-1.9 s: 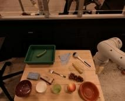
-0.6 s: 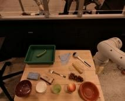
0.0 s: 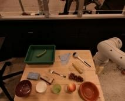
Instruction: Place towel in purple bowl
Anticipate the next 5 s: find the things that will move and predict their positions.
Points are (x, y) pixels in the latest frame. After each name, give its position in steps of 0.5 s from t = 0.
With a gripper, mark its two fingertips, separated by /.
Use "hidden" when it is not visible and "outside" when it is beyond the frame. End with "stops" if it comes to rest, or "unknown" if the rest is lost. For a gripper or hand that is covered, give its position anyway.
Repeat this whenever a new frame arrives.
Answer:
robot's right gripper: (97, 73)/(93, 59) (91, 69)/(88, 56) (82, 65)/(80, 53) (79, 65)/(78, 53) (79, 65)/(78, 53) (75, 66)/(74, 54) (69, 66)/(67, 54) (65, 64)/(63, 53) (64, 63)/(62, 53) (63, 64)/(61, 54) (64, 64)/(62, 55)

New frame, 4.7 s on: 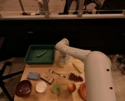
light blue towel: (65, 58) (65, 58) (65, 58) (65, 58) (65, 58) (65, 58) (64, 59) (60, 61) (53, 64) (48, 66) (46, 67)
robot's right gripper: (64, 64)/(62, 54) (64, 64)/(62, 55) (65, 65)/(62, 56) (64, 64)/(63, 58) (63, 61)/(63, 60) (64, 61)/(64, 60) (63, 60)/(63, 59) (60, 63)/(59, 62) (54, 65)/(53, 64) (46, 68)/(45, 67) (46, 68)/(45, 67)

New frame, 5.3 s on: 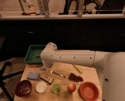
light blue towel: (46, 67) (41, 67) (31, 68) (28, 73) (25, 79) (23, 84) (20, 89) (19, 90) (19, 89) (20, 88) (21, 88)
robot's right gripper: (46, 68)/(45, 67) (40, 68)/(39, 67) (31, 70)/(30, 69) (28, 74)/(27, 73) (26, 80)/(25, 79) (23, 84)/(22, 84) (18, 90)/(17, 89) (18, 93)/(17, 93) (16, 90)/(16, 90) (19, 89)/(18, 89) (20, 90)/(19, 90)

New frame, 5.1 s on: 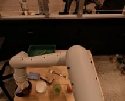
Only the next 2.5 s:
robot's right gripper: (21, 90)/(20, 89) (21, 90)/(19, 89) (21, 90)/(19, 89) (21, 90)/(19, 89) (25, 92)/(15, 88) (27, 92)/(13, 86)

